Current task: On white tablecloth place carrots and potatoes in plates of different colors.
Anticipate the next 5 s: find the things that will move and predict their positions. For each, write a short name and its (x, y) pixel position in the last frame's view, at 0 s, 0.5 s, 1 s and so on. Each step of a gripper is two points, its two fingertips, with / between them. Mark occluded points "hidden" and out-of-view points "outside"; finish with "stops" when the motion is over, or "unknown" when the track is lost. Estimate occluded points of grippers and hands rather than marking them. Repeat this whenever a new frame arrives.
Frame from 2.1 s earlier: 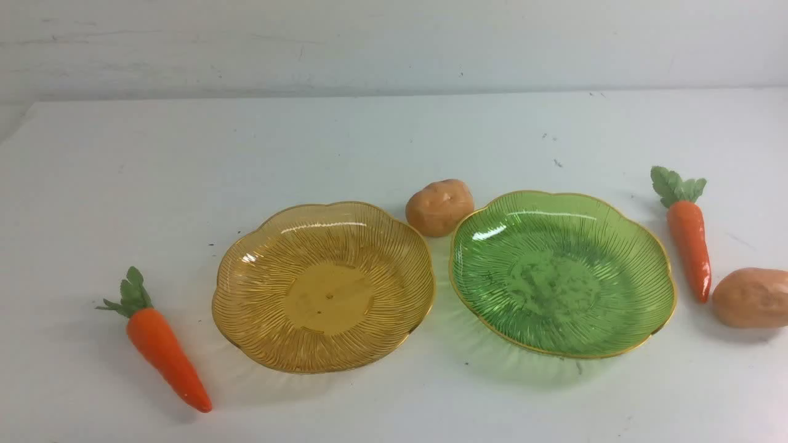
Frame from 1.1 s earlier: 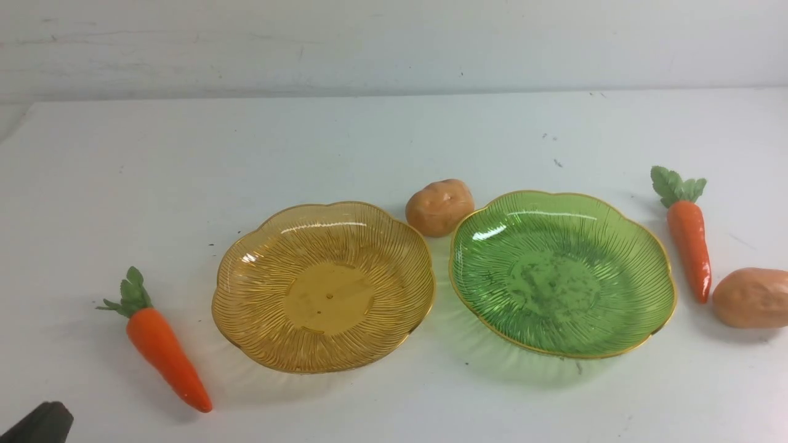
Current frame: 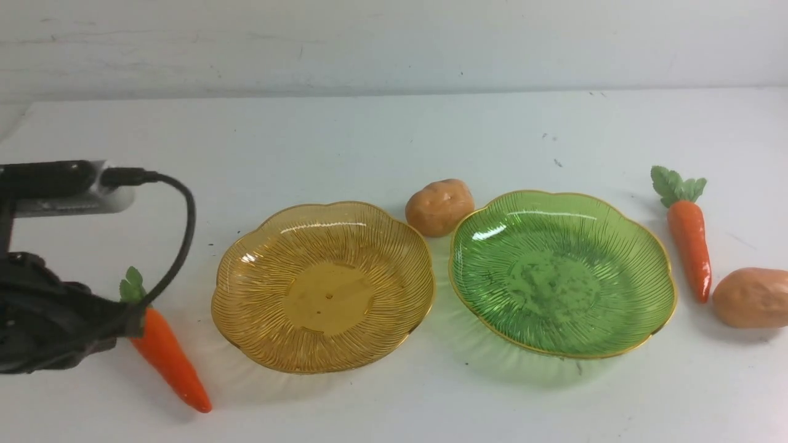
orange carrot with dark green leaves: (160, 347) (160, 347) (160, 347) (151, 357) (238, 315) (310, 282) (326, 285) stops
orange carrot with broad green leaves: (687, 230) (687, 230) (687, 230) (687, 230) (687, 230) (687, 230) (687, 230) (645, 178) (568, 80) (397, 216) (373, 263)
robot's left gripper: (107, 335)/(107, 335) (136, 320)/(136, 320) (132, 314)/(148, 311) (136, 349)/(173, 341) (263, 213)/(286, 216) (280, 240)/(329, 253) (248, 236)/(249, 237) (175, 207)/(175, 207) (183, 207)/(183, 207) (188, 215)/(188, 215) (188, 221)/(188, 221)
robot's right gripper: outside outside outside outside outside outside (699, 245)/(754, 253) (710, 204)/(743, 211) (429, 190)/(456, 194) (376, 253)/(422, 263) (612, 153)/(631, 151)

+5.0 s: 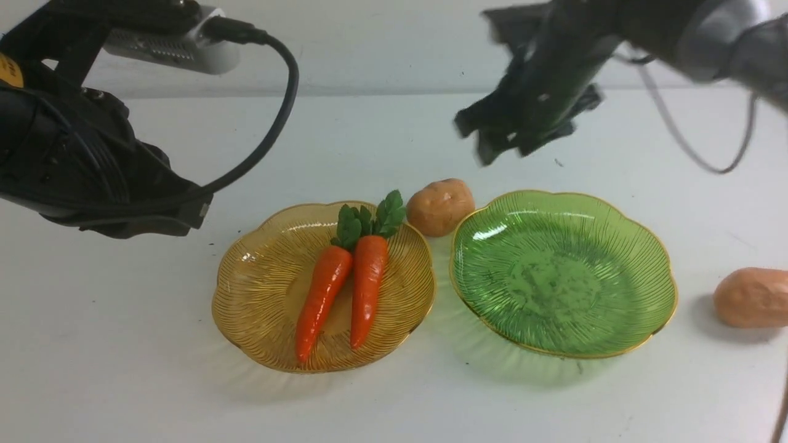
brown potato: (755, 298) (755, 298) (754, 296) (754, 292) (719, 278) (631, 247) (576, 226) (562, 224) (547, 238) (515, 229) (522, 228)
robot's left gripper: (188, 221)/(188, 221) (205, 249)/(205, 249) (218, 249)/(218, 249) (218, 251)/(218, 251) (220, 244)/(220, 244) (304, 201)/(304, 201) (400, 178)/(400, 178) (390, 189)/(390, 189) (417, 132)/(417, 132) (445, 154)/(466, 176) (438, 187)/(466, 217)
robot's right gripper: (612, 153)/(631, 151) outside outside (761, 316)/outside (689, 211)/(745, 241) (575, 254)/(635, 256) (554, 243)/(614, 248) (553, 245)/(616, 249) (639, 195)/(701, 192) outside outside

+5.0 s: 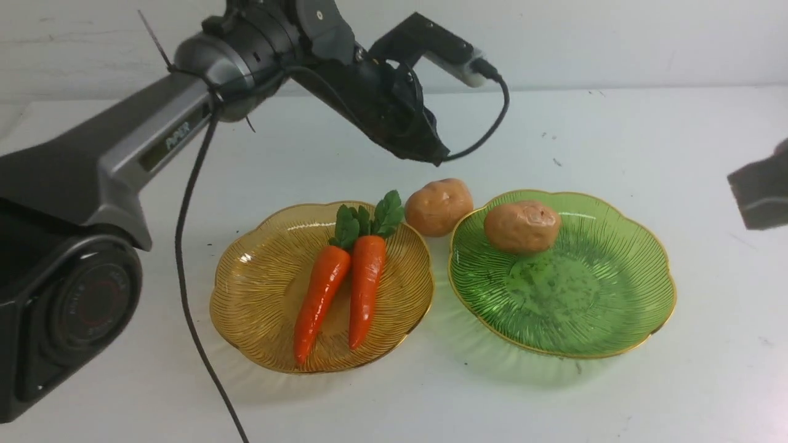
brown potato: (440, 208) (442, 207) (444, 206) (456, 174) (511, 228) (540, 279) (536, 287) (533, 295) (529, 298) (522, 303) (521, 303)
robot's left gripper: (438, 187)/(466, 217) (443, 193)/(461, 211) (452, 141)/(474, 156) (497, 173)/(520, 188) (542, 266)/(564, 295) (524, 263)/(569, 310) (520, 141)/(524, 144) (380, 5)/(380, 5) (101, 330)/(101, 330) (28, 359)/(29, 359) (28, 358)/(28, 358)

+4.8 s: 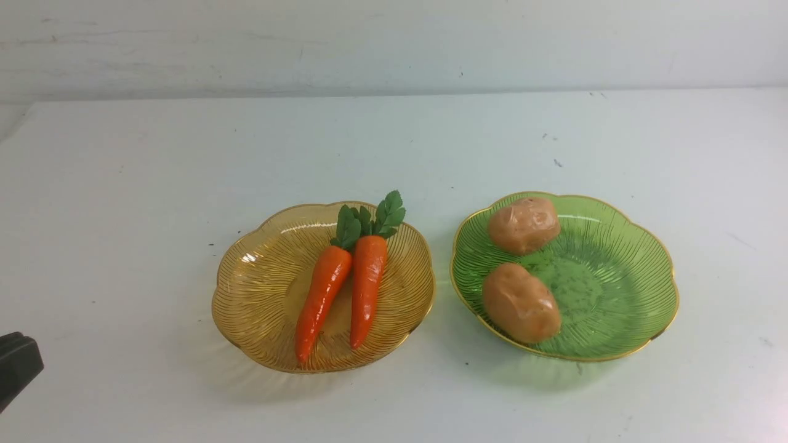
robot's left gripper: (28, 359)/(28, 359) (47, 376)/(47, 376) (40, 442)/(40, 442) outside stops

